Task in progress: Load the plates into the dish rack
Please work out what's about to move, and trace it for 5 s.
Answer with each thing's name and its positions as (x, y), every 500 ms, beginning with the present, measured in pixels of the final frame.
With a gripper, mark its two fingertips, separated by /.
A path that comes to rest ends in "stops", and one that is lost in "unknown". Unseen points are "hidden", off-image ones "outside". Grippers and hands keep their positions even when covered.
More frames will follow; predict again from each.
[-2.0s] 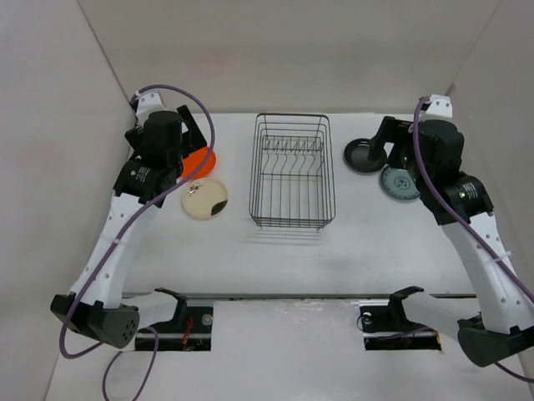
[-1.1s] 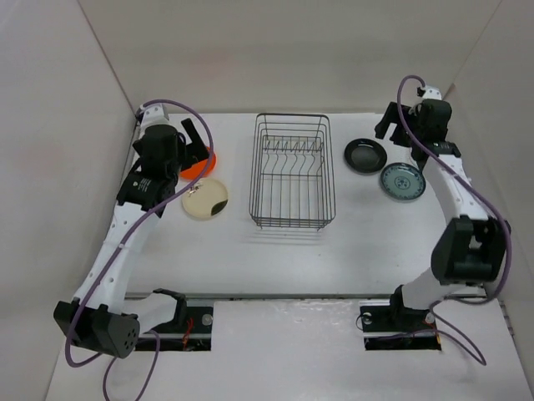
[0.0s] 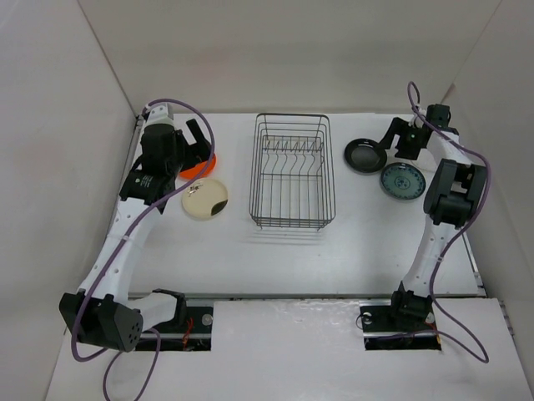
black plate: (365, 155) (364, 155) (361, 154) (361, 147) (353, 121) (335, 131) (328, 137) (321, 144) (315, 154) stops
robot's left gripper: (178, 154)/(209, 144) (179, 154)/(209, 144) (179, 154)/(209, 144) (175, 155)/(205, 143) (169, 156)/(198, 142) (168, 158)/(197, 143) (167, 158)/(197, 143) (168, 158)/(197, 143) (168, 157)/(197, 143) (174, 157)/(203, 144) (182, 157)/(211, 145)
robot's right gripper: (376, 147)/(393, 155) (374, 151)/(385, 157) (376, 157)/(376, 157) (380, 148)/(380, 148) (377, 107)/(377, 107) (354, 125)/(354, 125) (346, 133)/(346, 133) (338, 135)/(339, 135) (322, 135)/(343, 135) (397, 174)/(416, 193) (412, 189)/(424, 207)

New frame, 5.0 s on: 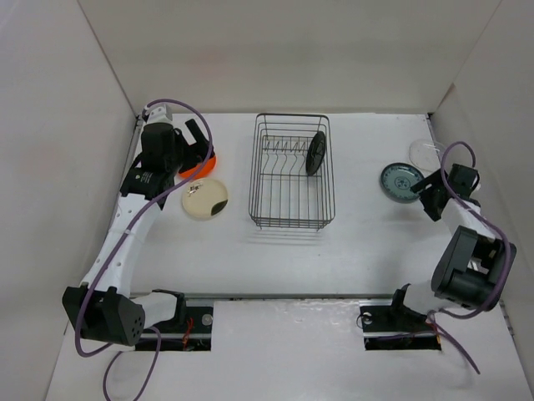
blue patterned plate: (402, 181) (402, 181) (401, 182) (393, 170) (384, 154) hidden hidden hidden hidden (307, 153) (307, 153)
robot's left gripper: (182, 157)/(211, 145) (180, 157)/(208, 144) (178, 157)/(206, 144) (174, 156)/(203, 143) stops
robot's right gripper: (412, 189)/(424, 207) (411, 194)/(419, 206) (415, 197)/(417, 201) (417, 195)/(417, 195) (403, 145)/(403, 145) (368, 122)/(368, 122) (338, 123)/(338, 123) (329, 130)/(329, 130) (326, 135)/(326, 135) (318, 138)/(324, 137) (385, 136)/(405, 146)

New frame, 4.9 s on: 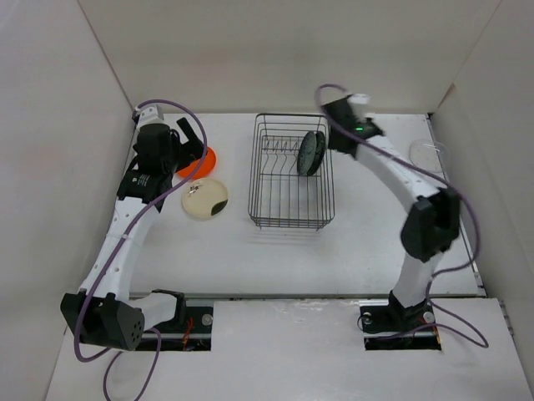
clear glass plate: (428, 155) (428, 155) (428, 155) (428, 156) (428, 156) (428, 157) (428, 157) (428, 156) (428, 155) (426, 153) (412, 149)
robot's left gripper: (172, 157)/(200, 142) (174, 156)/(203, 143) (180, 156)/(208, 143) (182, 156)/(210, 144) (182, 156)/(210, 144) (185, 156)/(213, 145) stops
robot's right gripper: (343, 143)/(362, 146) (423, 156)/(435, 173) (432, 153)/(441, 171) (431, 157)/(439, 172) (432, 160)/(438, 171) (430, 155)/(437, 166) (426, 160)/(434, 172) (425, 163)/(434, 174) (425, 165)/(431, 173) (424, 168)/(430, 175) (425, 168)/(425, 168)

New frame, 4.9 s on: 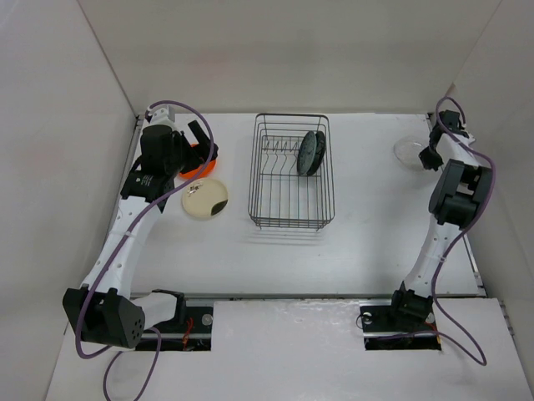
clear glass plate: (412, 151) (409, 137) (360, 106) hidden (307, 124) (306, 127) (305, 132) (303, 137) (302, 145) (300, 153) (300, 154)
robot's left gripper: (188, 157)/(215, 146) (184, 157)/(212, 145) (182, 157)/(211, 145) (180, 160)/(209, 147) (181, 160)/(209, 147) (182, 159)/(210, 146) (182, 158)/(211, 146) (183, 158)/(211, 146) (183, 158)/(211, 146) (176, 161)/(204, 147) (165, 176)/(184, 158)
robot's right gripper: (427, 169)/(427, 169) (429, 146)/(429, 146) (387, 105)/(387, 105) (326, 119)/(326, 119) (325, 118)/(325, 118) (318, 127)/(318, 127) (317, 127)/(317, 127) (312, 132)/(312, 132) (303, 135)/(306, 134) (290, 136)/(316, 128) (296, 134)/(328, 125)

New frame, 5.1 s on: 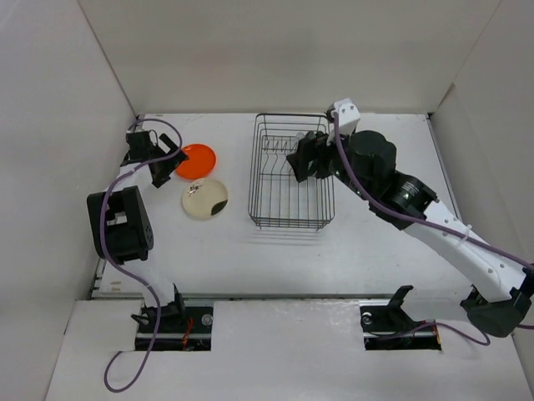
orange plate: (194, 161) (194, 161) (194, 161) (199, 159) (210, 137) (232, 123) (248, 126) (272, 127) (294, 140) (296, 138) (291, 151)
robot's left gripper: (169, 176)/(187, 158) (167, 173)/(177, 160) (171, 170)/(177, 161) (183, 166)/(183, 165) (185, 147)/(185, 146) (221, 129)/(221, 129) (226, 129)/(226, 129) (186, 132)/(205, 113) (171, 152)/(192, 132) (172, 152)/(193, 132) (170, 161)/(191, 142)
robot's right gripper: (288, 155)/(317, 143) (293, 159)/(320, 144) (288, 161)/(315, 146) (288, 159)/(315, 145) (288, 154)/(307, 145) (268, 125)/(283, 116) (260, 125)/(261, 125) (285, 126)/(286, 126) (303, 139)/(304, 139) (307, 137)/(308, 137) (294, 139)/(309, 140)

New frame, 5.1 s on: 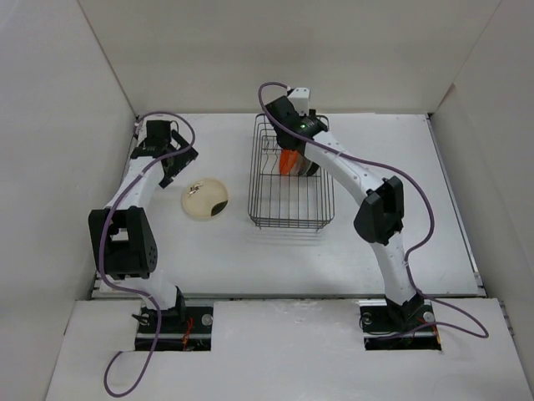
cream plate with dark patch: (204, 198) (204, 198) (206, 195) (209, 193) (215, 185) (226, 170) (234, 158) (252, 137) (276, 122) (283, 132) (282, 134)
robot's left gripper: (172, 179)/(193, 159) (168, 203)/(187, 182) (183, 224)/(195, 206) (193, 208)/(194, 207) (201, 192)/(202, 192) (198, 166)/(199, 165) (208, 166)/(209, 165) (196, 170)/(216, 156) (177, 180)/(201, 163) (174, 185)/(199, 168) (173, 186)/(199, 170)
robot's right gripper: (292, 135)/(309, 136) (281, 121)/(308, 121) (262, 140)/(289, 135) (274, 131)/(301, 127) (279, 137)/(301, 130) (262, 143)/(276, 135) (249, 147)/(258, 138) (251, 140)/(251, 140) (303, 119)/(304, 119) (299, 131)/(300, 131) (296, 134)/(297, 134)

